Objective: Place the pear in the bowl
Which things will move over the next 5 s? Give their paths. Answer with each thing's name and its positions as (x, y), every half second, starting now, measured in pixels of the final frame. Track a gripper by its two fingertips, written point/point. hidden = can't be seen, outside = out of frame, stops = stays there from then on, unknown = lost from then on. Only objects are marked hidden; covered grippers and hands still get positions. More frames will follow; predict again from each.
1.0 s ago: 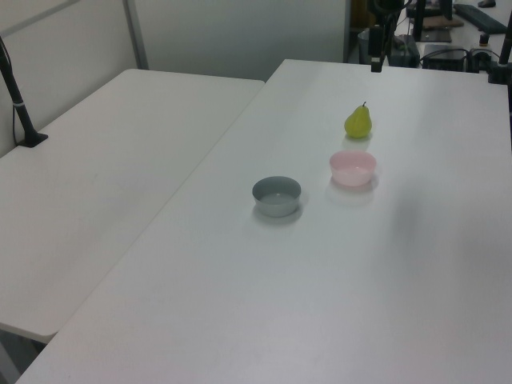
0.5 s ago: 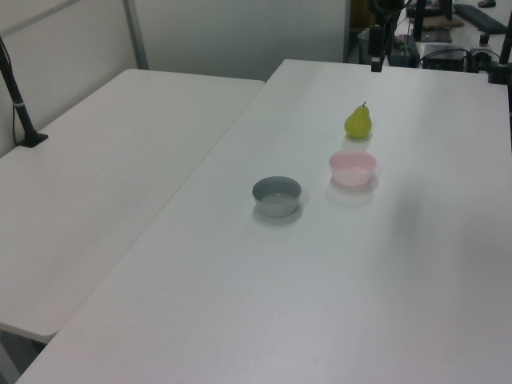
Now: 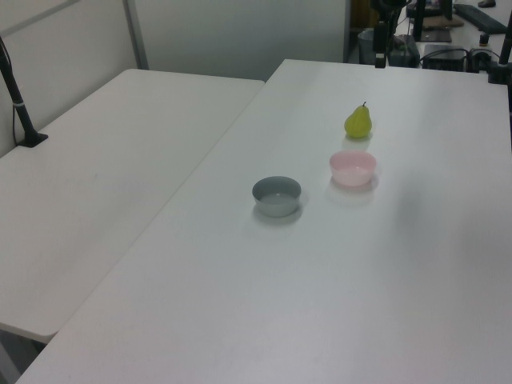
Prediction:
green pear: (358, 122) (358, 122) (358, 122) (358, 122) (358, 122) (359, 122) (360, 122) (361, 112) (365, 81) (358, 74) (354, 95)
gripper: (388, 51)/(381, 67) (376, 54)/(373, 69) (373, 69)/(370, 86) (368, 91)/(365, 108) (364, 111)/(360, 127) (362, 114)/(359, 130) (363, 118)/(360, 134) (363, 117)/(360, 131) (370, 74)/(367, 87) (362, 69)/(358, 83) (354, 94)/(350, 109)

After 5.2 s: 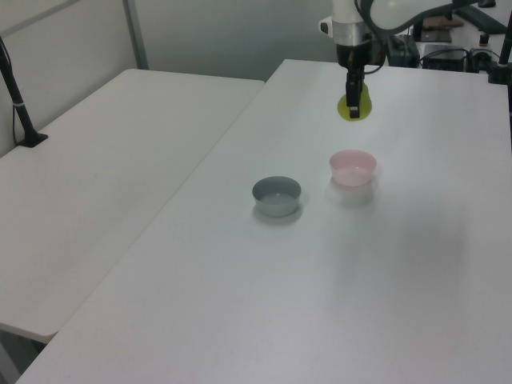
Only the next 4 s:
green pear: (355, 103) (366, 112) (361, 128) (358, 146) (357, 154) (356, 158) stops
gripper: (358, 101)/(355, 117) (368, 109)/(366, 126) (365, 126)/(363, 143) (360, 144)/(357, 161) (358, 150)/(355, 167) (358, 153)/(355, 170) (357, 151)/(353, 170) (353, 120)/(348, 140) (358, 77)/(351, 96)

